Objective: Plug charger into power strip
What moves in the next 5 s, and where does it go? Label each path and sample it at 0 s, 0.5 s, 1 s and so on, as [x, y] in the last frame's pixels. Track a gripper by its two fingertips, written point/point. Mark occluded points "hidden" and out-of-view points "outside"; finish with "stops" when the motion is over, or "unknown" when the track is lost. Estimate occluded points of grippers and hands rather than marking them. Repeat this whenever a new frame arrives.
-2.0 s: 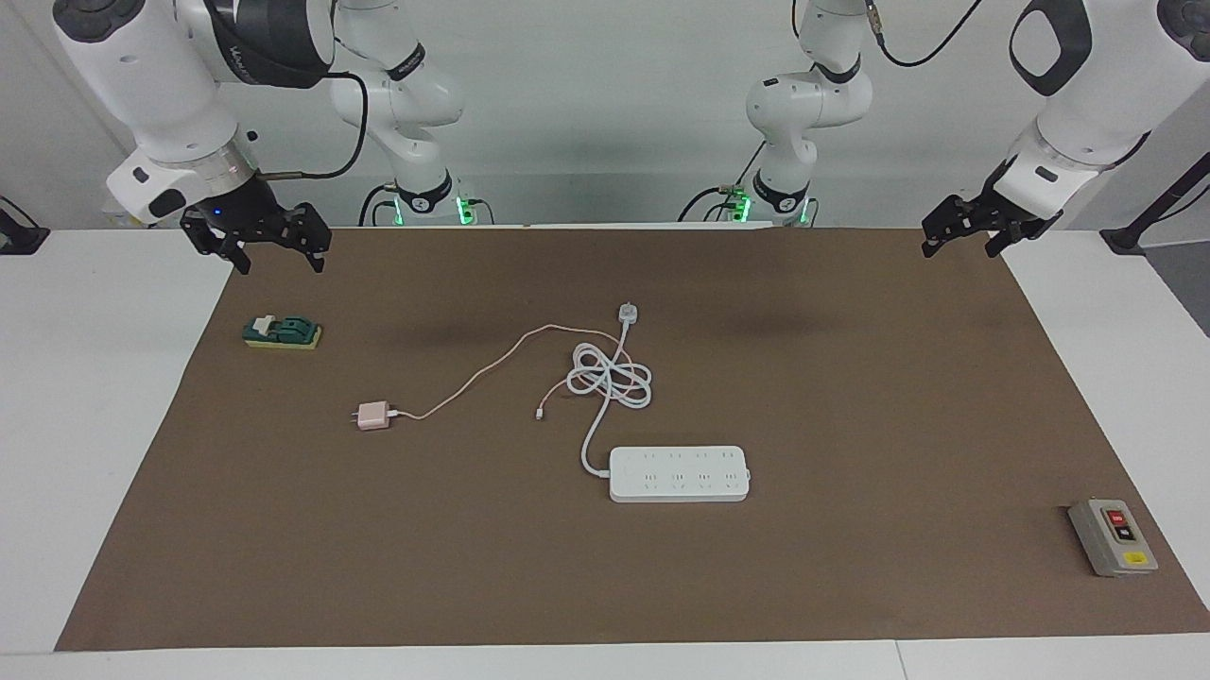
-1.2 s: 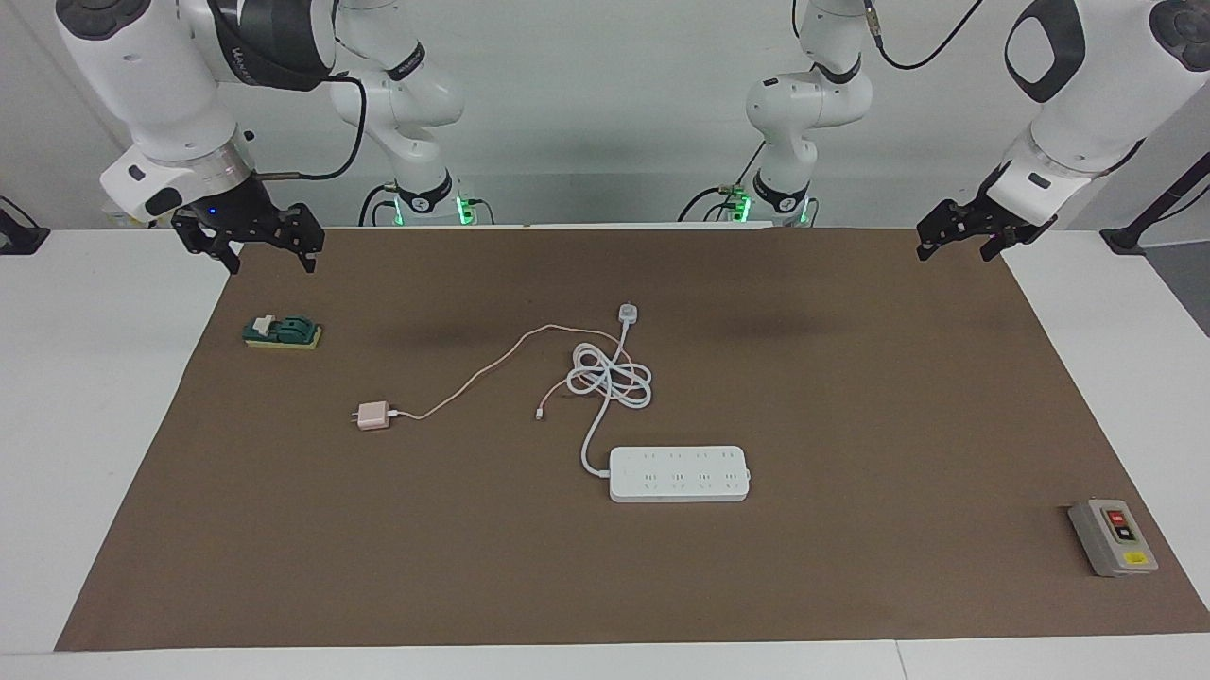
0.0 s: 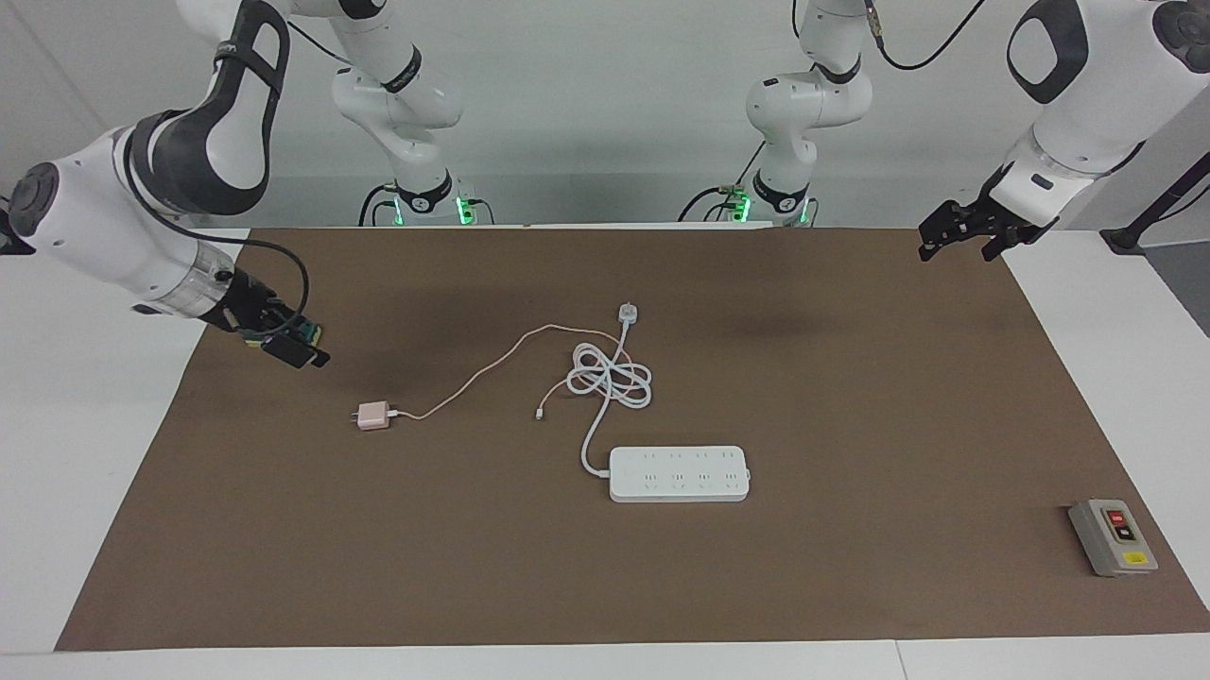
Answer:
pink charger: [372, 416] [372, 416] [372, 416] [372, 416] [373, 416] [377, 420] [402, 426] [468, 410] [543, 389] [640, 376] [700, 363]
robot's left gripper: [926, 255]/[985, 255] [927, 257]/[985, 256] [937, 257]/[994, 255] [911, 279]/[957, 276] [875, 284]/[915, 288] [839, 290]/[868, 304] [820, 310]/[836, 327] [795, 334]/[797, 363] [792, 339]/[782, 367] [789, 329]/[773, 354] [761, 338]/[747, 364]
robot's right gripper: [313, 338]/[324, 380] [348, 370]/[349, 417] [364, 380]/[363, 428] [373, 387]/[374, 433] [377, 400]/[377, 443] [381, 411]/[380, 436] [406, 418]/[405, 442] [454, 399]/[453, 426] [539, 377]/[540, 407] [635, 368]/[638, 395] [695, 356]/[700, 381]

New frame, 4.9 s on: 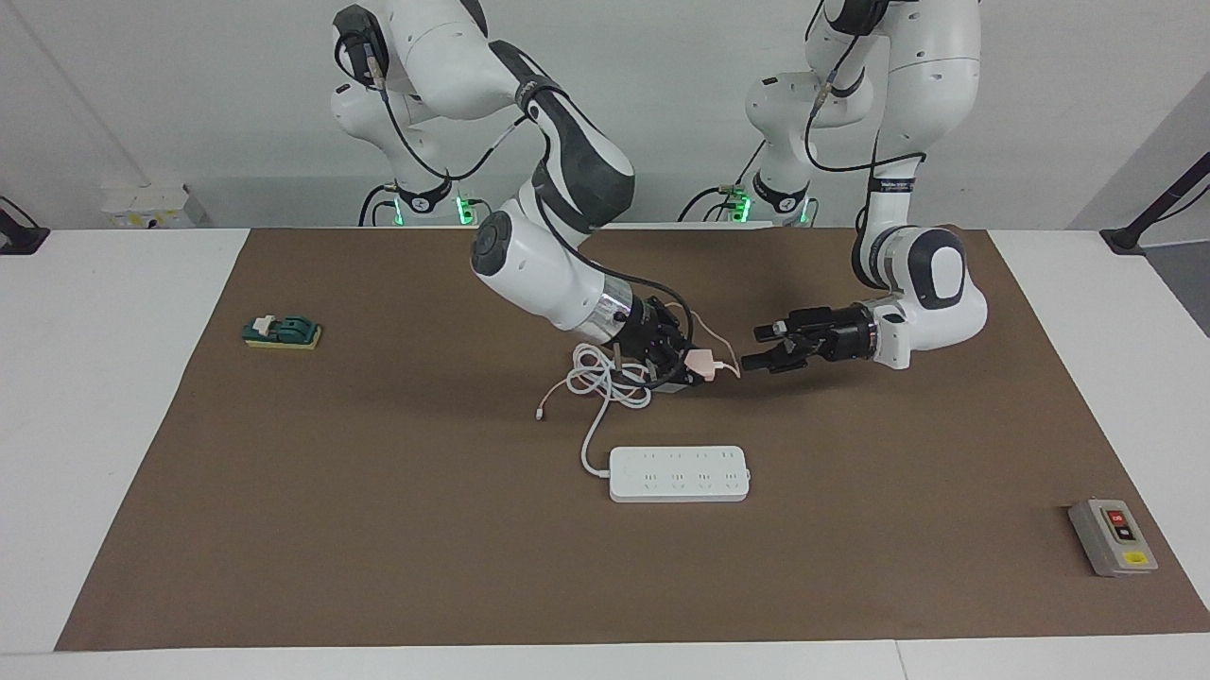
robot's left gripper: [761, 337]/[747, 364] [762, 340]/[749, 369] [768, 352]/[754, 381] [766, 357]/[751, 387] [730, 351]/[721, 383] [725, 345]/[718, 377] [727, 342]/[720, 375] [732, 341]/[724, 375] [726, 342]/[718, 374] [715, 356]/[713, 368] [715, 356]/[712, 367]

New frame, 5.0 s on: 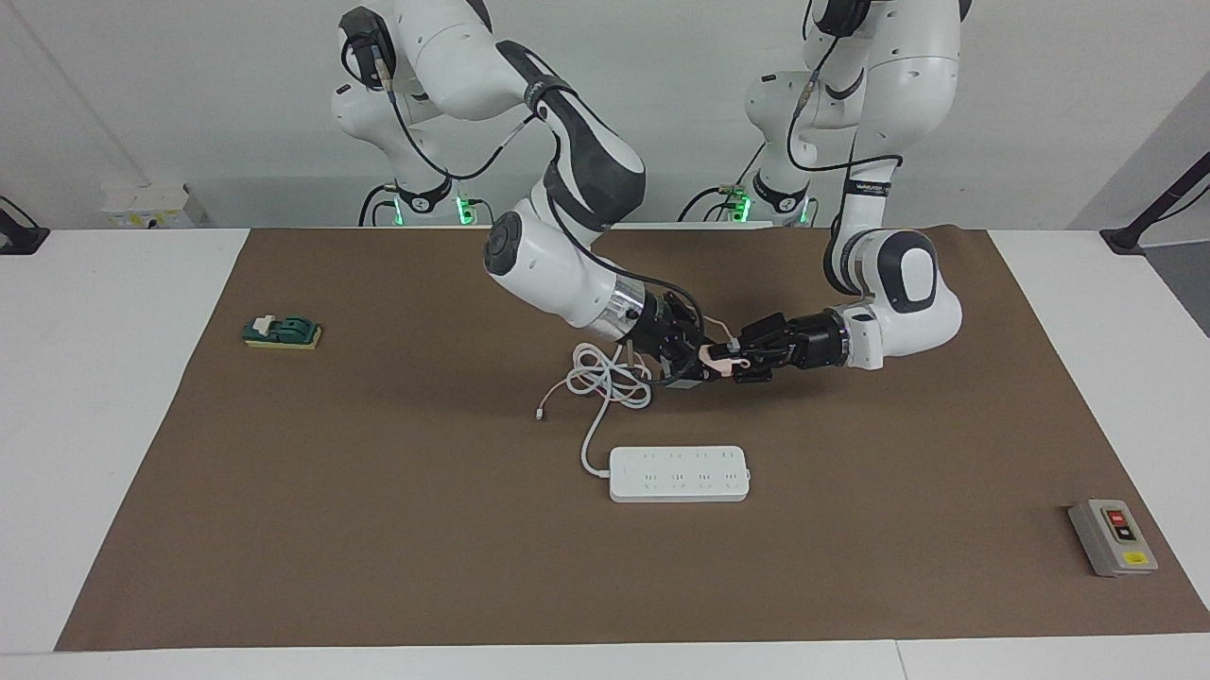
pink charger: [715, 361] [720, 357] [757, 343] [833, 330] [887, 330] [913, 336] [939, 337] [958, 334] [976, 349] [970, 351] [966, 354]
robot's left gripper: [715, 356]/[712, 367] [718, 354]/[715, 365] [778, 323]/[779, 335] [827, 315]/[833, 325] [887, 325]/[898, 331] [905, 332]/[918, 336] [943, 335]/[955, 334] [951, 333]/[962, 329] [967, 355]/[973, 346] stops
robot's right gripper: [708, 342]/[713, 383] [698, 342]/[702, 395] [636, 377]/[627, 436] [543, 401]/[522, 462] [457, 399]/[439, 458] [389, 386]/[404, 428] [305, 360]/[357, 376] [244, 287]/[315, 285] [243, 251]/[315, 250] [250, 249]/[321, 249] [253, 237]/[323, 237]

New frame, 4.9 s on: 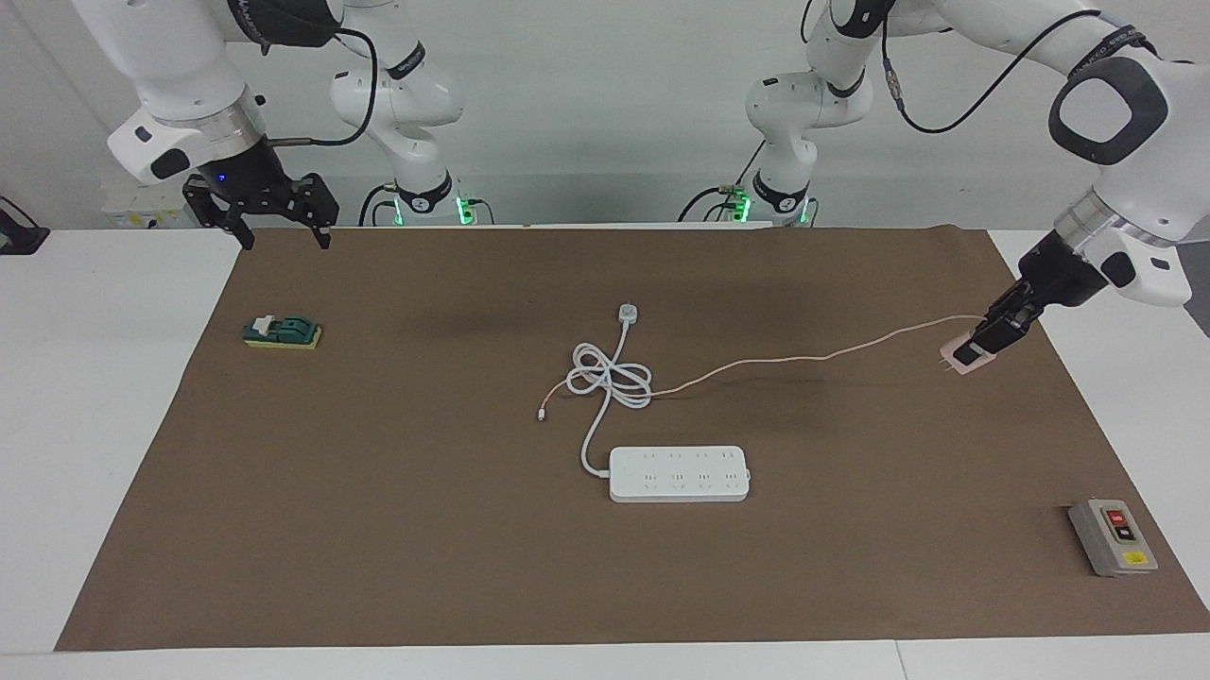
pink charger: [966, 353] [964, 354] [962, 356] [960, 357] [955, 359] [955, 359] [944, 362] [896, 380] [854, 400] [821, 425] [784, 442]
robot's left gripper: [967, 355]/[973, 346] [963, 358]/[967, 347] [963, 358]/[967, 347] [959, 361]/[963, 349] [958, 362]/[961, 350] [958, 362]/[961, 350] [921, 376]/[925, 362] [861, 399]/[867, 384] [857, 408]/[859, 391] [828, 440]/[824, 422] [787, 452]/[782, 434]

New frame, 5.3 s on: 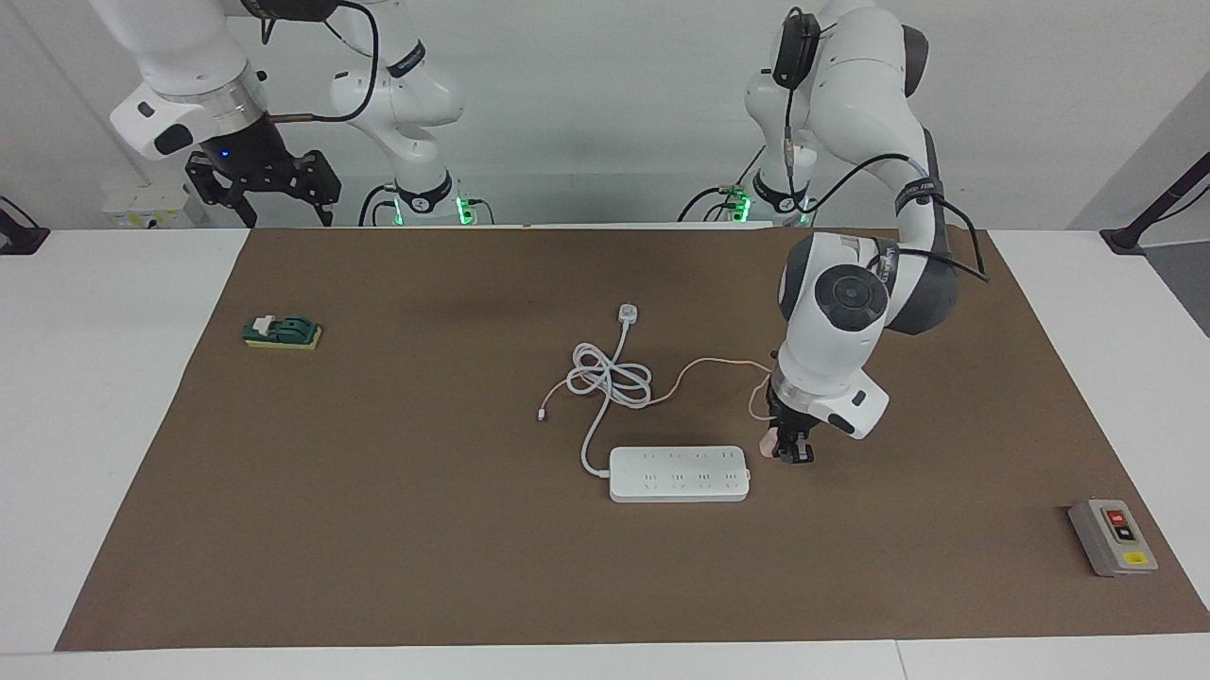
pink charger: [775, 444] [757, 442] [733, 440] [723, 433] [730, 435] [730, 439] stops
robot's left gripper: [775, 451]/[771, 434] [745, 450]/[741, 433] [735, 444]/[731, 427] [727, 439]/[724, 422] [737, 441]/[734, 425] [736, 445]/[733, 428] [735, 449]/[732, 432] [734, 454]/[732, 437] stops

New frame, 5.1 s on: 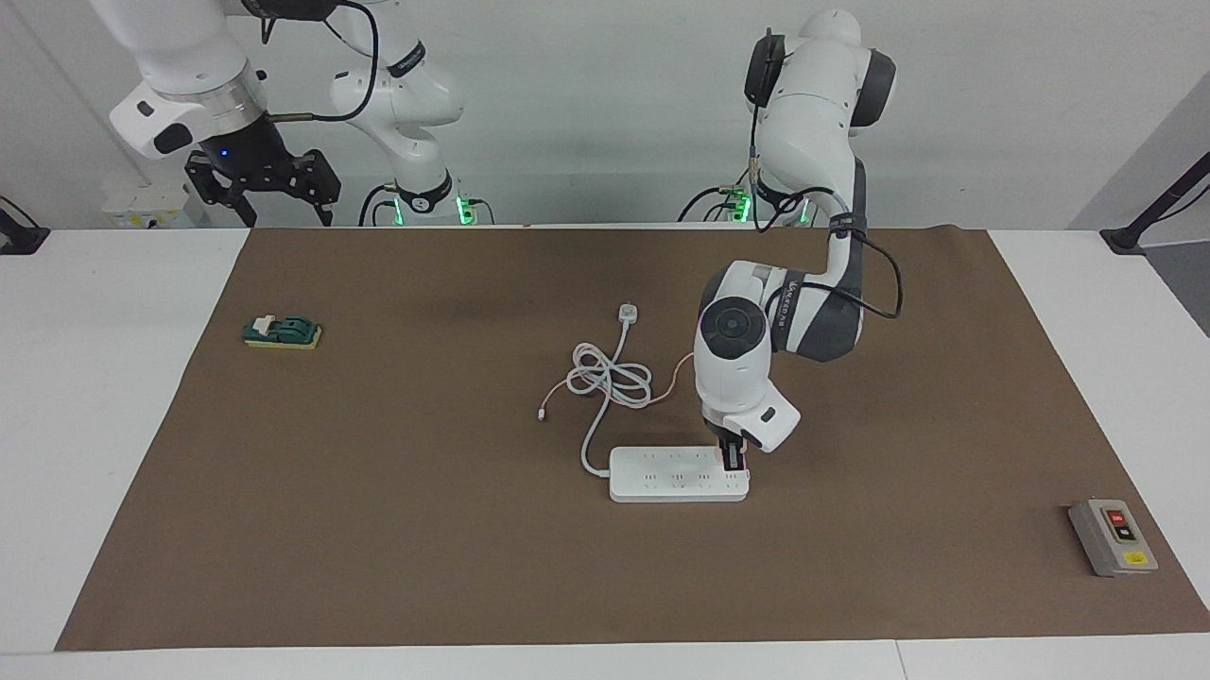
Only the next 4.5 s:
robot's left gripper: [731, 458]/[729, 441] [726, 464]/[724, 440] [748, 471]/[739, 419] [814, 427]/[820, 374] [933, 420]/[962, 376] [1025, 348]/[1073, 324] [973, 275]/[1027, 261] [966, 275]/[1023, 264] [957, 272]/[1015, 270] [950, 267]/[1006, 262]

